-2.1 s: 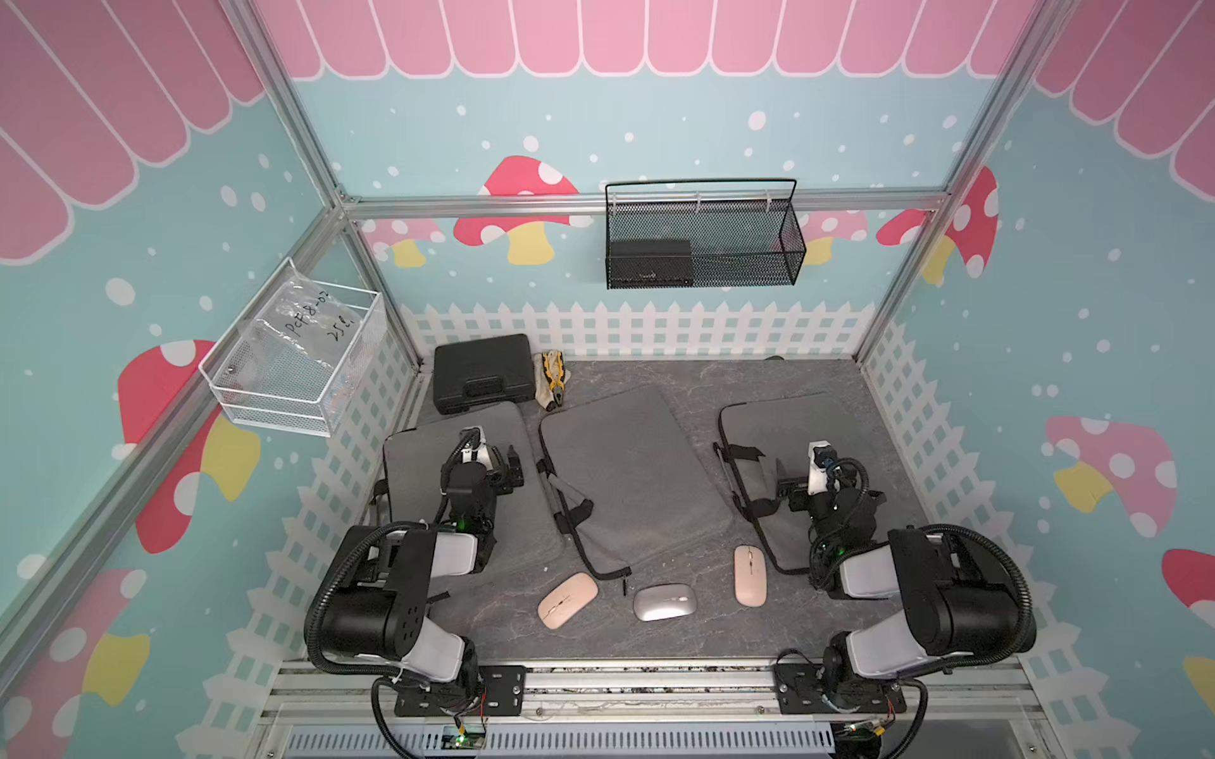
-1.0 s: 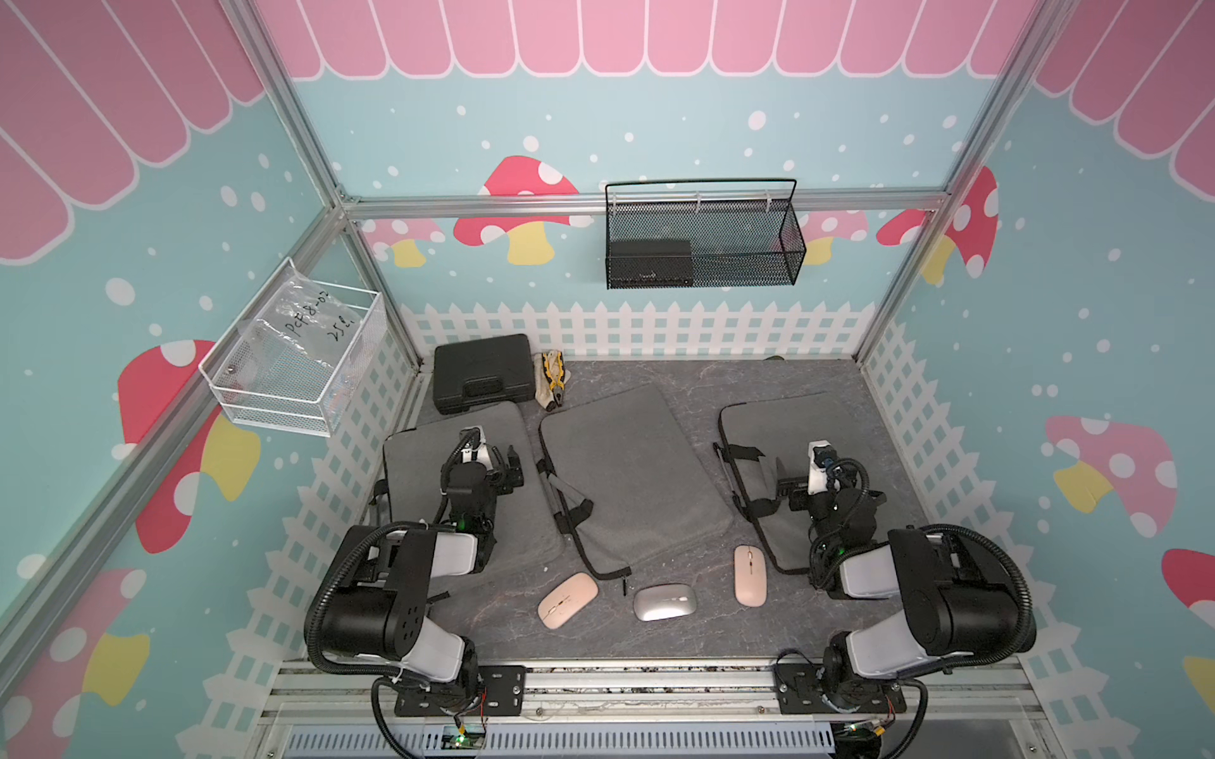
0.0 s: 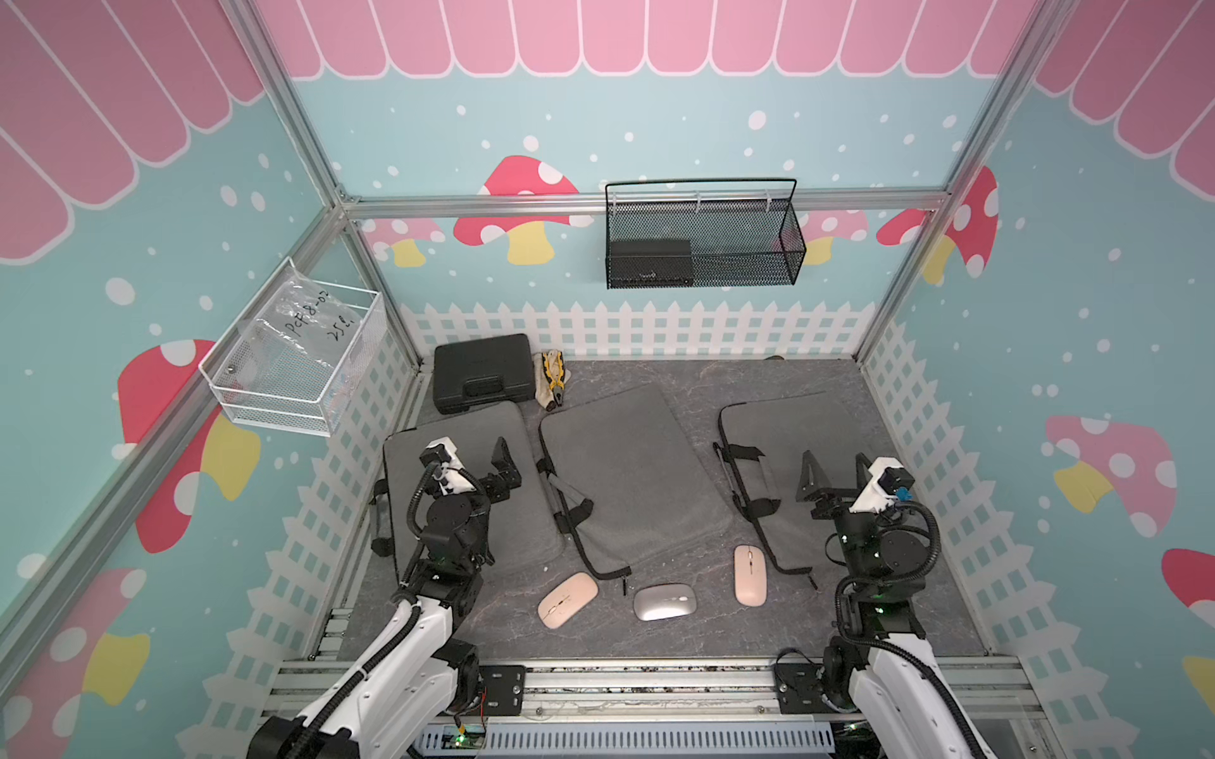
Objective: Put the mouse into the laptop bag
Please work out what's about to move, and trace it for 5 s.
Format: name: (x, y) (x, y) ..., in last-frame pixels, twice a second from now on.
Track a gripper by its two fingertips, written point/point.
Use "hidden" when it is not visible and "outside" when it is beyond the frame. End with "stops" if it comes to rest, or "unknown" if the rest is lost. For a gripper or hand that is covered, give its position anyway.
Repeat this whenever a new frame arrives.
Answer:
grey laptop bag: (467, 497) (467, 497) (467, 497) (467, 497) (465, 495) (465, 495) (465, 495) (465, 495) (465, 495) (484, 493) (496, 491)
grey laptop bag: (636, 478) (636, 478) (636, 478) (636, 478) (641, 473) (663, 464) stops
robot's left gripper: (455, 455)/(502, 441) (432, 511)/(463, 474) (427, 558)/(458, 515) (407, 564)/(439, 518) (394, 580)/(424, 530) (390, 595)/(416, 543) (385, 607)/(409, 553) (383, 604)/(406, 549) (385, 600)/(408, 546) (400, 589)/(425, 537) (426, 577)/(453, 530)
robot's right gripper: (809, 452)/(855, 456) (746, 455)/(782, 450) (599, 510)/(628, 493) (545, 534)/(572, 516) (568, 519)/(597, 506) (602, 504)/(633, 494) (590, 515)/(630, 496) (538, 559)/(574, 533) (540, 548)/(557, 537) (585, 511)/(590, 508) (602, 488)/(610, 482)

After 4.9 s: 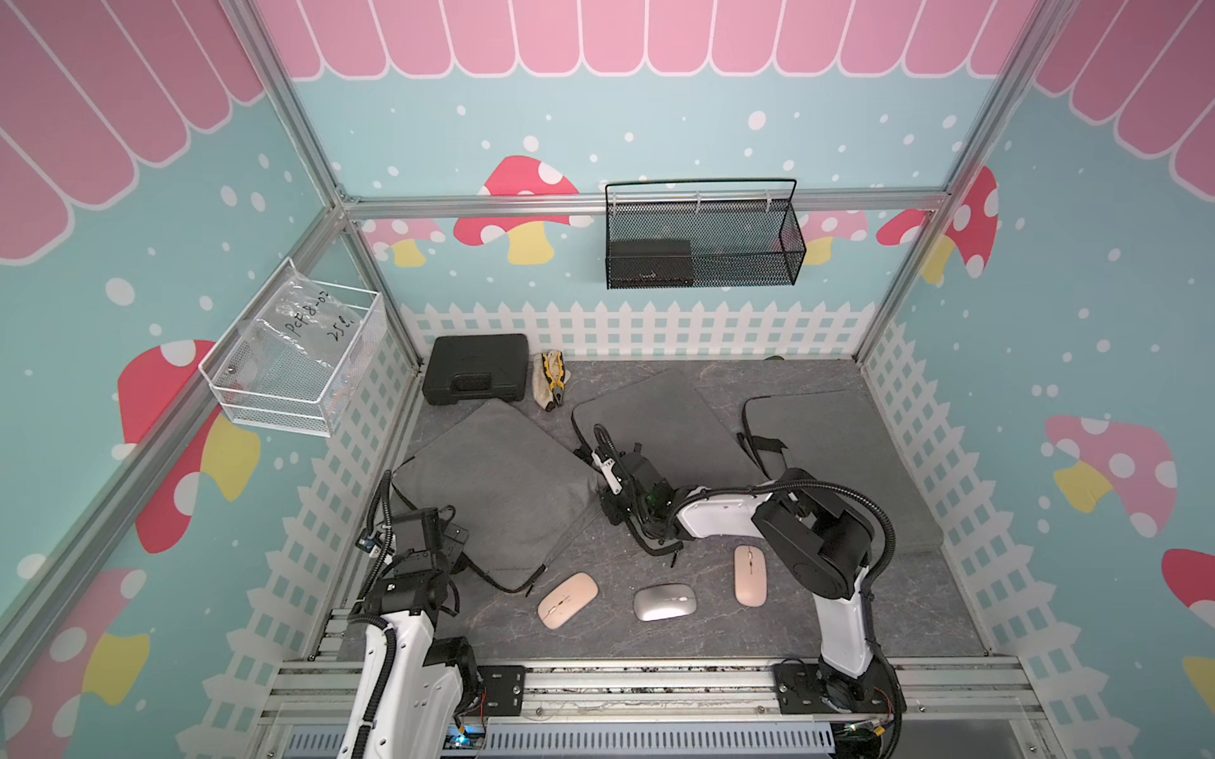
robot's left gripper: (420, 578)/(447, 531) (446, 583)/(471, 537) (469, 574)/(486, 537) (473, 568)/(487, 535) (473, 567)/(488, 532) (473, 568)/(489, 531) (473, 568)/(489, 530) (474, 568)/(491, 525) (474, 568)/(492, 526) (491, 564)/(504, 532) (510, 556)/(512, 553)
robot's right gripper: (601, 490)/(609, 486) (601, 485)/(627, 471) (553, 581)/(579, 558) (519, 592)/(544, 571) (537, 595)/(566, 571) (566, 590)/(600, 562) (536, 598)/(570, 567) (529, 602)/(560, 575) (536, 584)/(547, 575) (550, 577)/(550, 577) (531, 595)/(531, 595)

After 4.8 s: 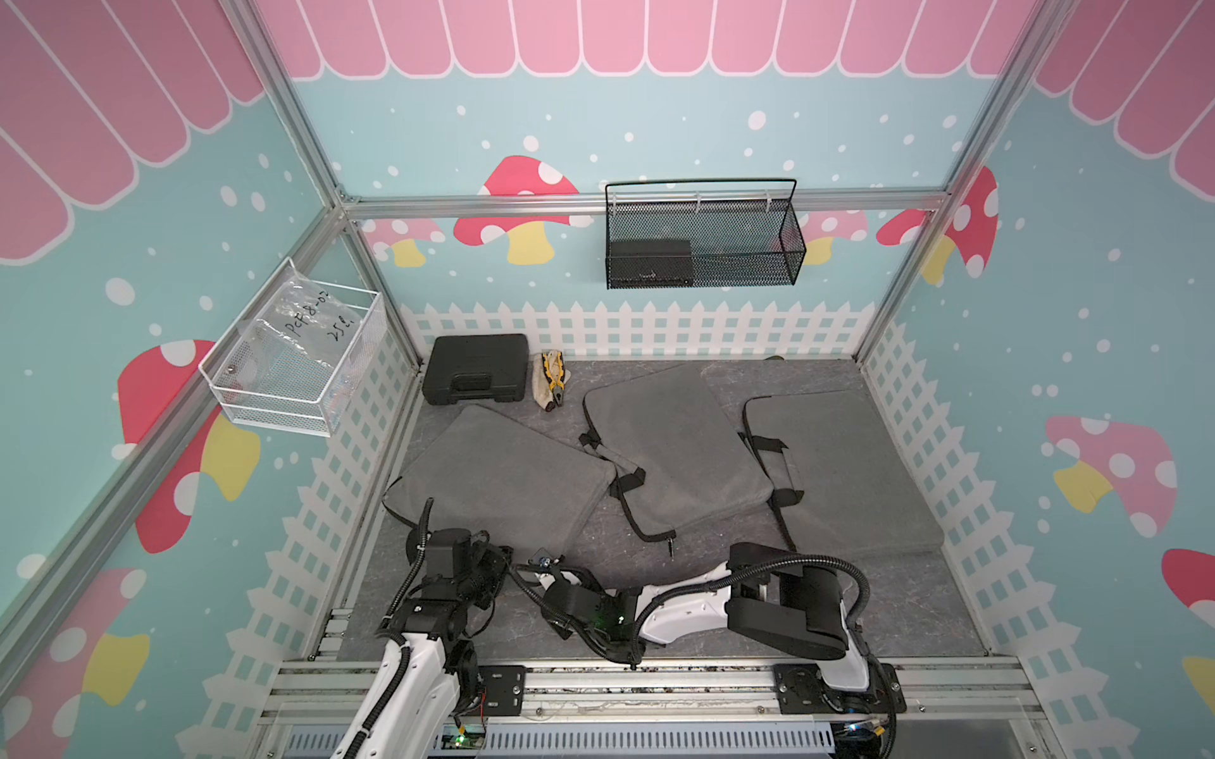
robot's left gripper: (507, 561)/(511, 551) (510, 557)/(512, 554) (512, 582)/(522, 555) (491, 570)/(515, 528) (438, 598)/(459, 549) (466, 571)/(468, 565) (468, 566)/(468, 566) (468, 565)/(468, 565) (447, 587)/(465, 543) (464, 571)/(474, 544) (473, 554)/(473, 554)
robot's right gripper: (549, 588)/(549, 587) (529, 597)/(529, 596) (555, 578)/(555, 578) (607, 526)/(607, 525) (606, 508)/(606, 508) (598, 503)/(598, 503) (557, 546)/(557, 545) (532, 547)/(533, 547) (567, 525)/(568, 525) (577, 520)/(577, 520) (522, 544)/(523, 543)

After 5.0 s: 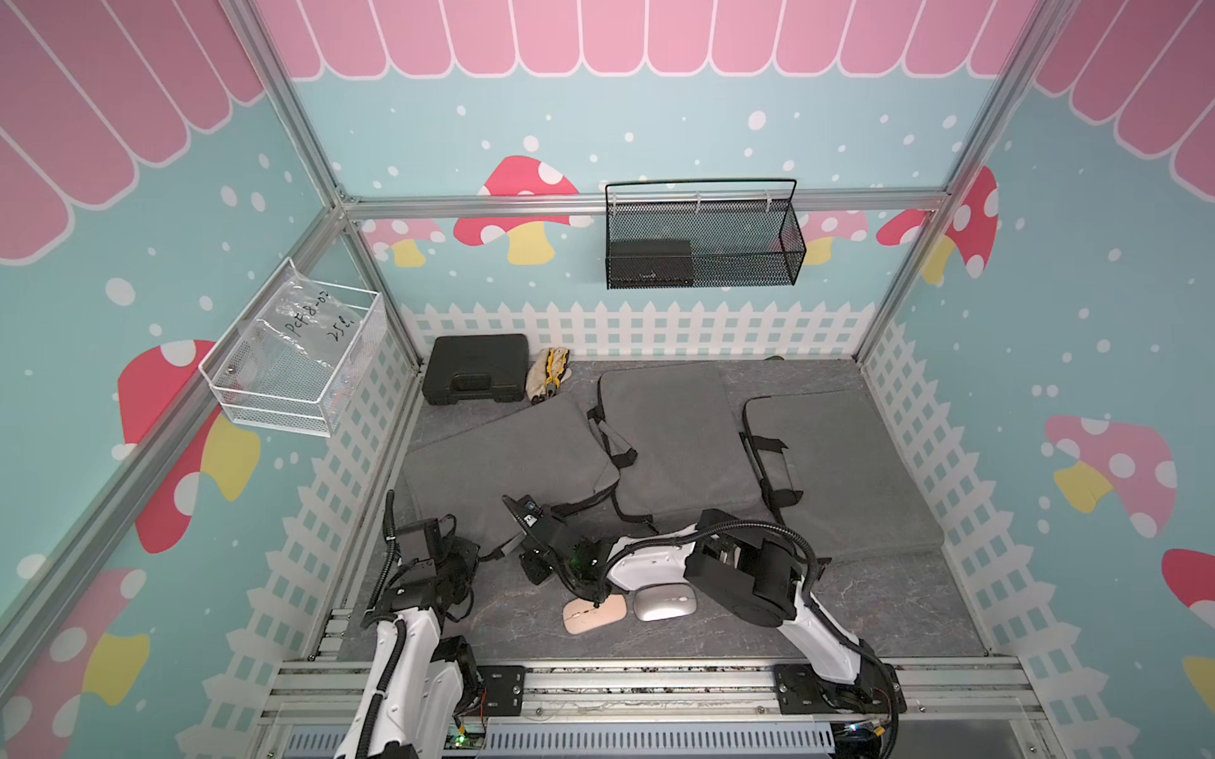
grey laptop bag: (509, 476) (510, 474) (512, 472) (516, 471) (521, 472) (525, 472) (530, 475) (535, 482) (539, 480) (537, 484) (527, 489)
robot's left gripper: (473, 554)/(473, 554) (481, 573)/(485, 564) (492, 589)/(514, 548) (470, 581)/(492, 535) (500, 555)/(502, 550) (503, 553)/(503, 553) (508, 568)/(521, 538) (484, 572)/(498, 529) (496, 550)/(500, 537) (495, 546)/(496, 543) (478, 558)/(479, 555)
robot's right gripper: (522, 544)/(523, 543) (517, 541)/(517, 541) (553, 515)/(554, 515) (587, 502)/(587, 502) (575, 517)/(575, 517) (544, 568)/(544, 568) (565, 580)/(565, 580) (594, 573)/(595, 573) (603, 569)/(603, 569) (579, 577)/(579, 577) (557, 579)/(557, 579)

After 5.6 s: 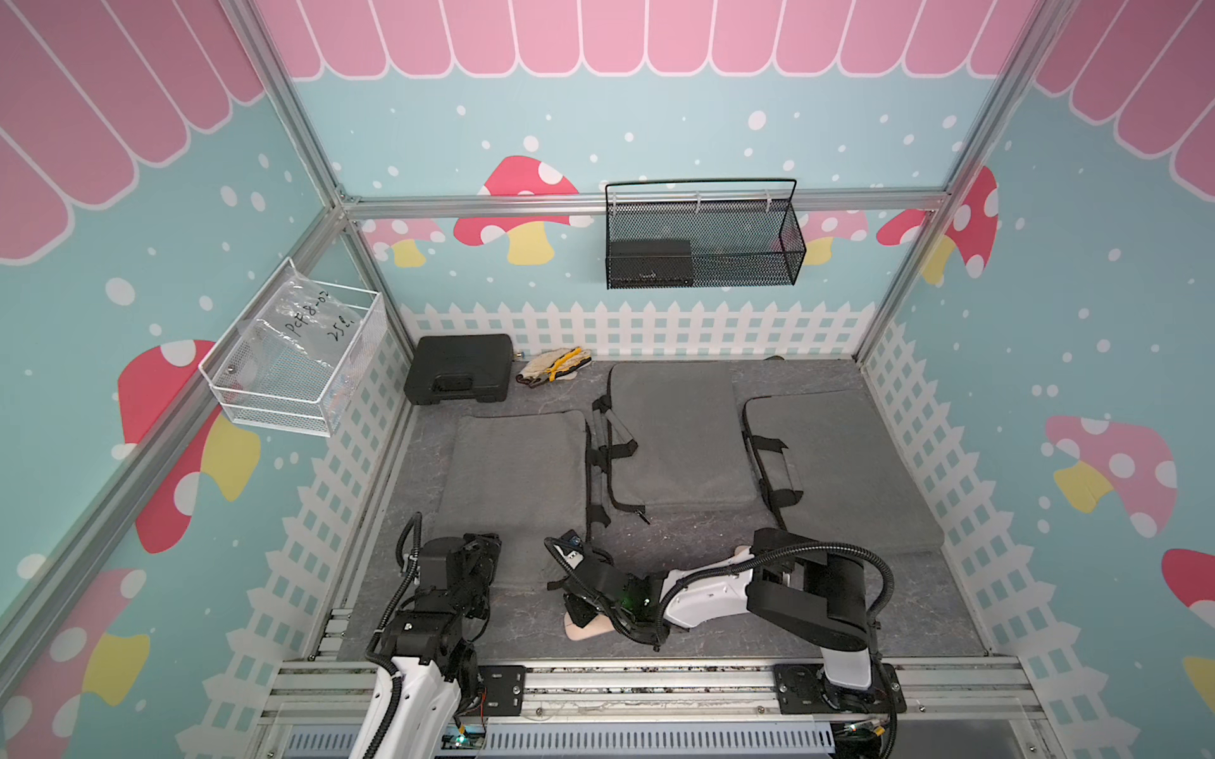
robot's left gripper: (487, 585)/(496, 538) (514, 563)/(515, 559) (510, 559)/(511, 556) (508, 573)/(514, 544) (517, 567)/(520, 553) (519, 561)/(520, 553) (500, 580)/(513, 535) (481, 552)/(509, 510) (449, 548)/(487, 512) (423, 555)/(464, 517) (423, 557)/(465, 520)
robot's right gripper: (564, 584)/(564, 583) (559, 587)/(560, 587) (544, 590)/(544, 590) (563, 599)/(563, 599) (546, 606)/(546, 606) (532, 599)/(533, 599) (534, 622)/(565, 590) (599, 644)/(626, 597) (607, 646)/(631, 597) (593, 622)/(619, 579) (587, 616)/(607, 583)

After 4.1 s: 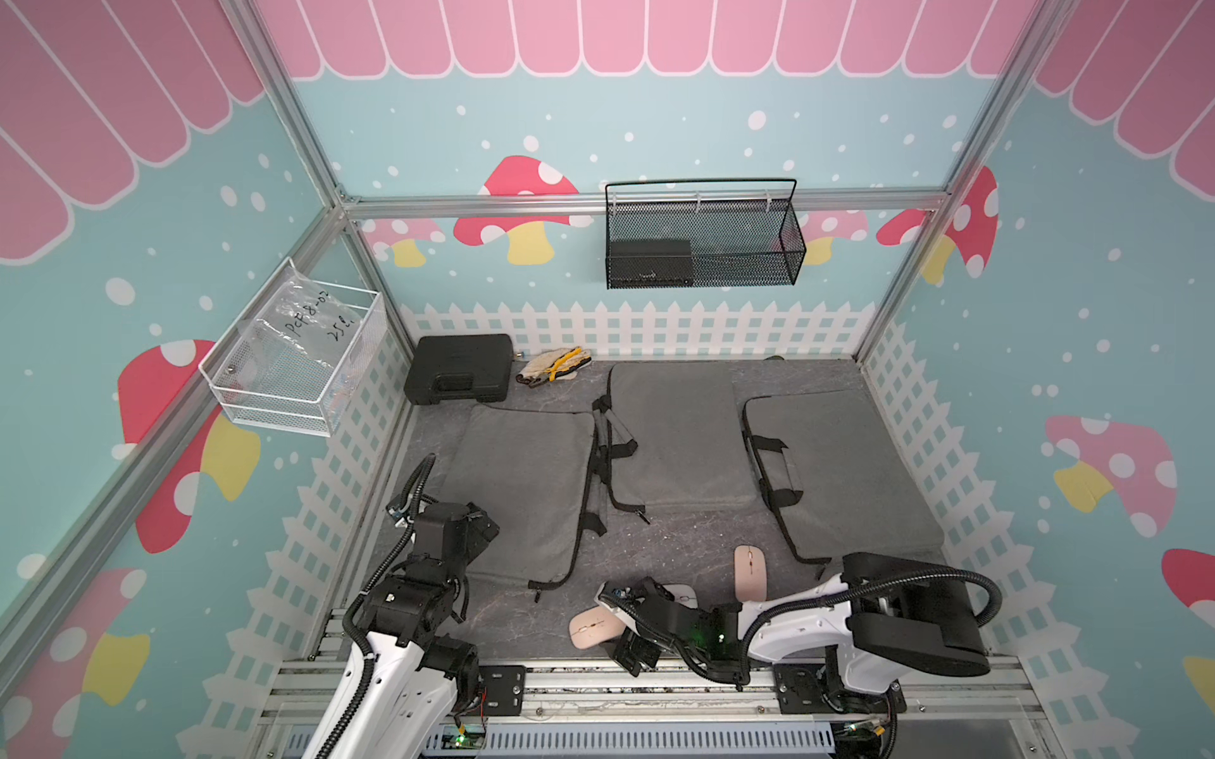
pink mouse: (600, 624) (600, 614) (600, 604) (601, 600) (603, 601) (602, 600) (595, 601) (606, 593) (649, 560) (677, 542) (684, 547)
robot's left gripper: (438, 548)/(478, 511) (423, 556)/(463, 518) (423, 557)/(465, 519) (424, 557)/(466, 520) (476, 539)/(514, 510) (481, 537)/(519, 509) (481, 536)/(519, 508) (482, 535)/(520, 508) (543, 513)/(583, 500) (607, 489)/(637, 488) (607, 503)/(622, 503)
robot's right gripper: (602, 643)/(627, 595) (591, 622)/(618, 579) (588, 614)/(607, 583) (608, 581)/(628, 556) (621, 585)/(647, 552) (600, 619)/(623, 582) (579, 614)/(597, 585) (589, 609)/(605, 584) (626, 554)/(647, 535) (666, 549)/(689, 537) (669, 550)/(692, 539)

